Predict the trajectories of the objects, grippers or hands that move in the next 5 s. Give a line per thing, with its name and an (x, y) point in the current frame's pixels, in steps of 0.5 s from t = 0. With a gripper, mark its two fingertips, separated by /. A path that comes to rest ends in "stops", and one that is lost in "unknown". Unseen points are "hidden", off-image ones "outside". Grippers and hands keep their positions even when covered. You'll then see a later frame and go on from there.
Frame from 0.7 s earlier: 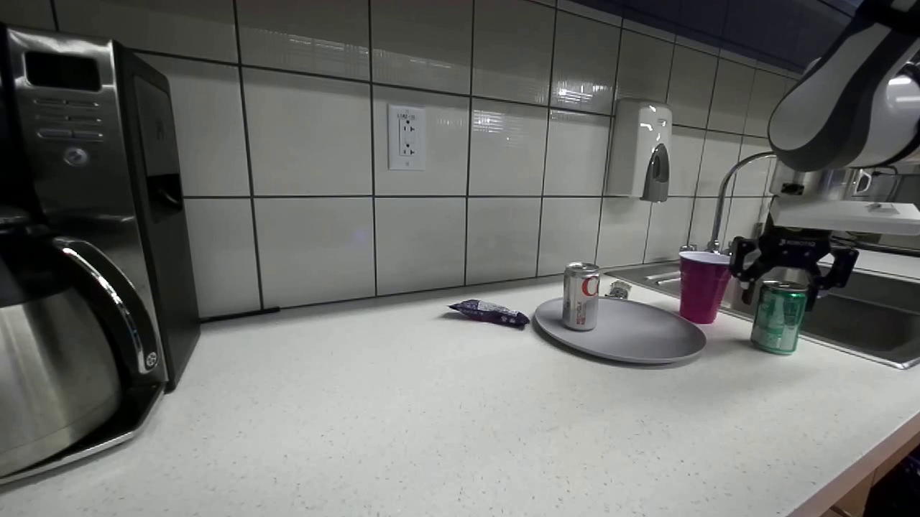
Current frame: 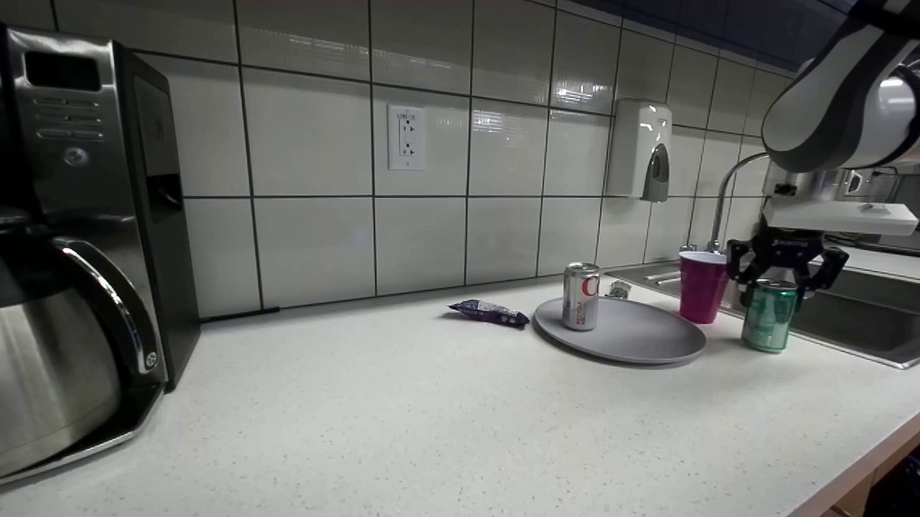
green soda can: (769, 316) (748, 304) (727, 292) (707, 286) (684, 283) (669, 287) (660, 294) (655, 300) stops
gripper: (790, 310)/(747, 306) (771, 302)/(730, 299) (746, 288)/(707, 286) (726, 277)/(689, 276) (699, 274)/(664, 275) (682, 280)/(650, 281) (672, 288)/(641, 290) (673, 287)/(634, 290) (675, 278)/(628, 282) (674, 270)/(627, 273) (679, 260)/(630, 264)

